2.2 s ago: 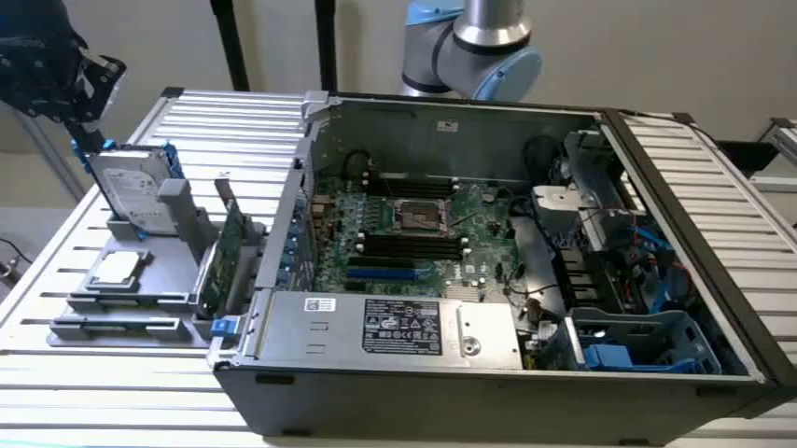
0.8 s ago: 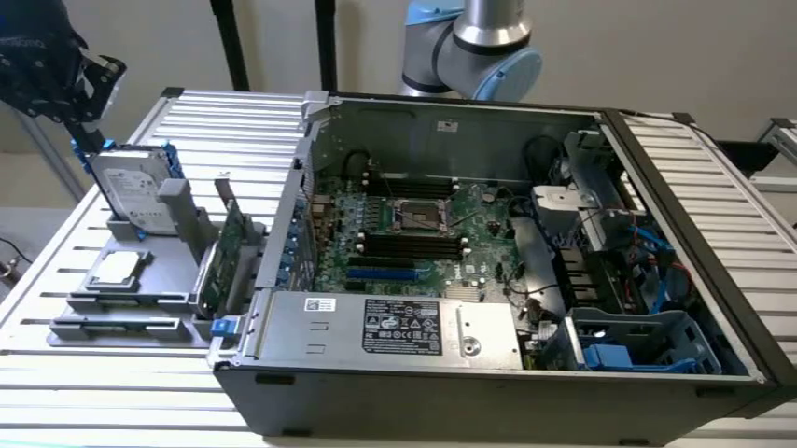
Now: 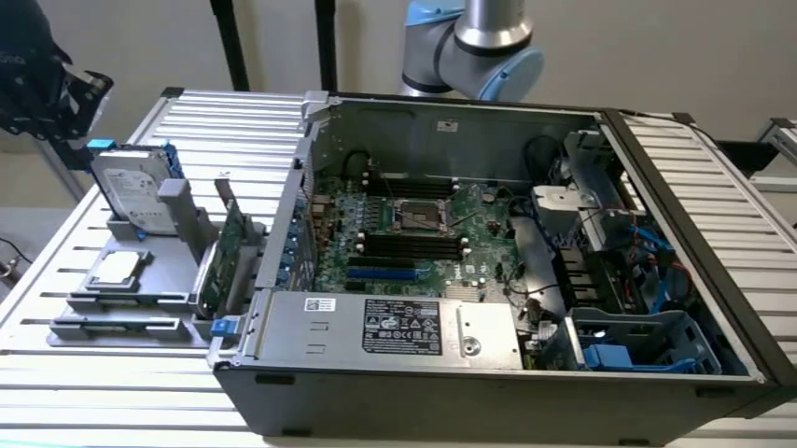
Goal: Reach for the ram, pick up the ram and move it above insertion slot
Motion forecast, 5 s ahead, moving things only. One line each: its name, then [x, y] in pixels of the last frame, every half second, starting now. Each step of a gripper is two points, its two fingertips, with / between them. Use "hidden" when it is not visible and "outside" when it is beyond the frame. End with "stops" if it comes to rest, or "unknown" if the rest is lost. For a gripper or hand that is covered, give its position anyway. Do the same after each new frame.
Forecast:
black gripper: [78, 169]/[85, 164] [68, 187]/[74, 182] [58, 206]/[64, 201] [54, 219]/[60, 214] [51, 228]/[57, 223] [51, 231]/[57, 226] [52, 232]/[58, 227] [53, 234]/[59, 229] [55, 236]/[61, 231] stops

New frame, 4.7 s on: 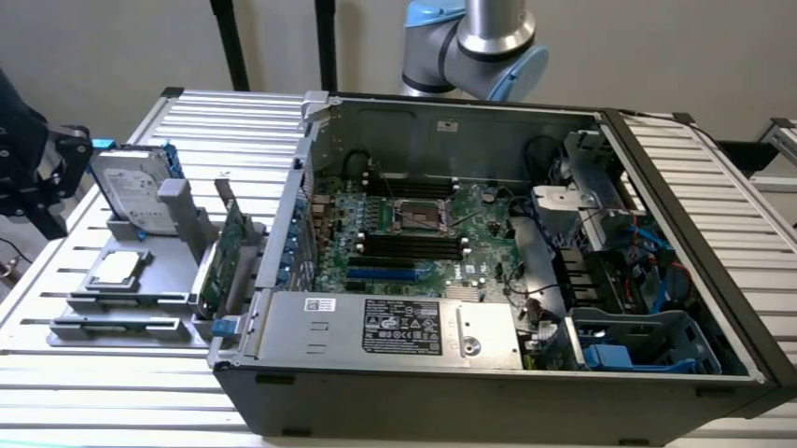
black gripper: [57, 239]/[62, 234] [58, 241]/[63, 236] [60, 244]/[65, 239] [62, 247]/[67, 242] [64, 249]/[69, 244] [66, 251]/[71, 246] [66, 252]/[71, 247] stops

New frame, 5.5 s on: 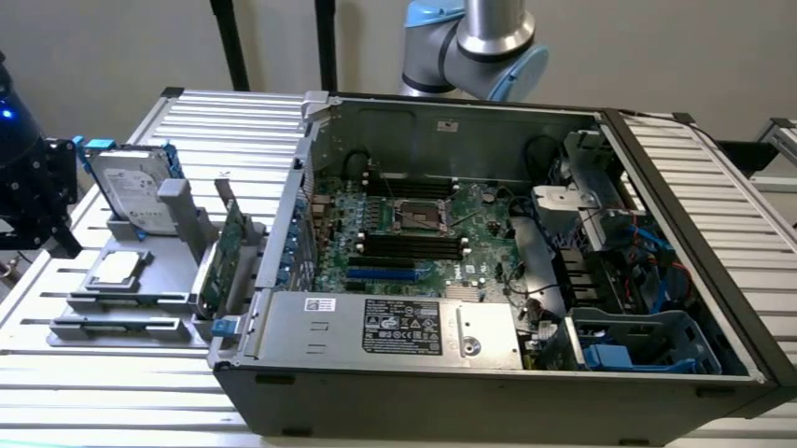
black gripper: [70, 258]/[75, 251] [70, 258]/[75, 252] [70, 261]/[77, 252] [68, 269]/[80, 250] [65, 277]/[83, 248] [68, 285]/[87, 255] [73, 293]/[90, 262] [78, 300]/[94, 269] [83, 306]/[98, 275] [89, 310]/[103, 280] [94, 314]/[108, 285]

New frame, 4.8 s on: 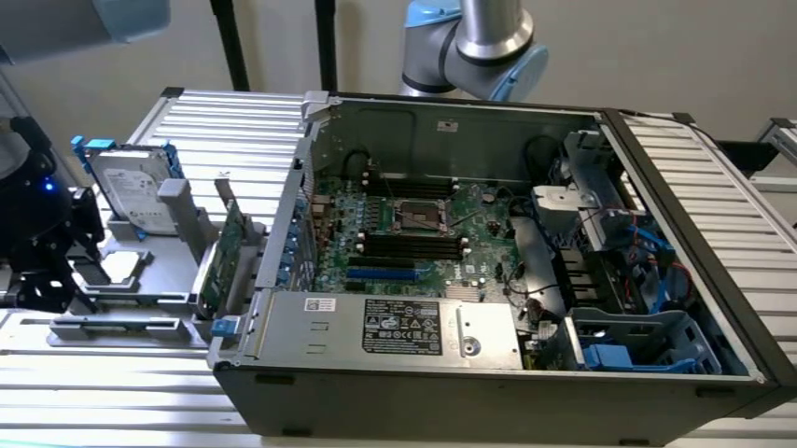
black gripper: [92, 312]/[106, 284] [97, 317]/[110, 288] [101, 322]/[115, 292] [105, 326]/[119, 296] [109, 330]/[122, 301] [112, 333]/[125, 304] [115, 334]/[127, 306] [117, 335]/[129, 306] stops

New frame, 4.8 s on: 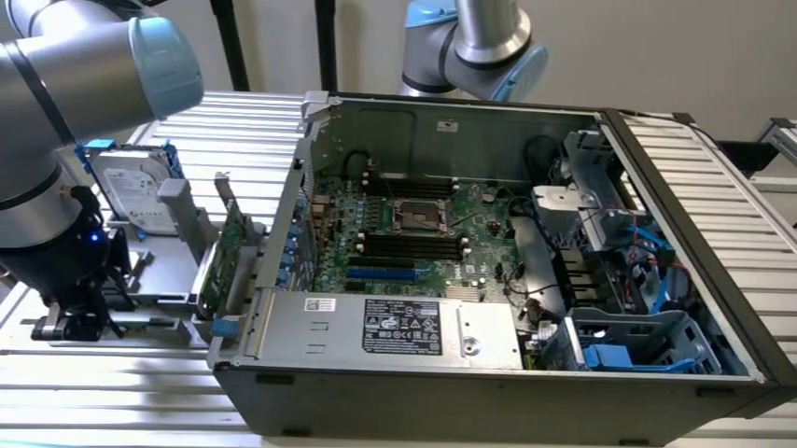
black gripper: [121, 337]/[133, 309] [123, 339]/[135, 310] [124, 340]/[136, 311] [126, 334]/[133, 317] [128, 329]/[131, 322] [128, 329]/[131, 322] [128, 328]/[131, 322] [127, 326]/[129, 320] [125, 324]/[128, 318] stops

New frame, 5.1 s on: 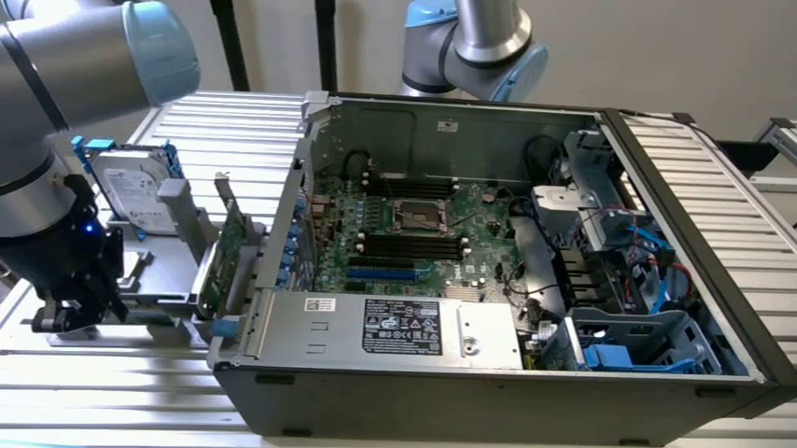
green RAM stick: [108, 317] [100, 308] [93, 298] [90, 286] [92, 273] [99, 259] [108, 244] [126, 228] [143, 214] [161, 202] [188, 198]
black gripper: [122, 320]/[124, 314] [113, 310]/[116, 304] [106, 300]/[109, 294] [101, 287]/[104, 281] [104, 274]/[107, 268] [112, 260]/[115, 254] [121, 246]/[124, 239] [136, 231]/[139, 224] [153, 217]/[156, 210] [172, 206]/[174, 198] [197, 201]/[199, 194]

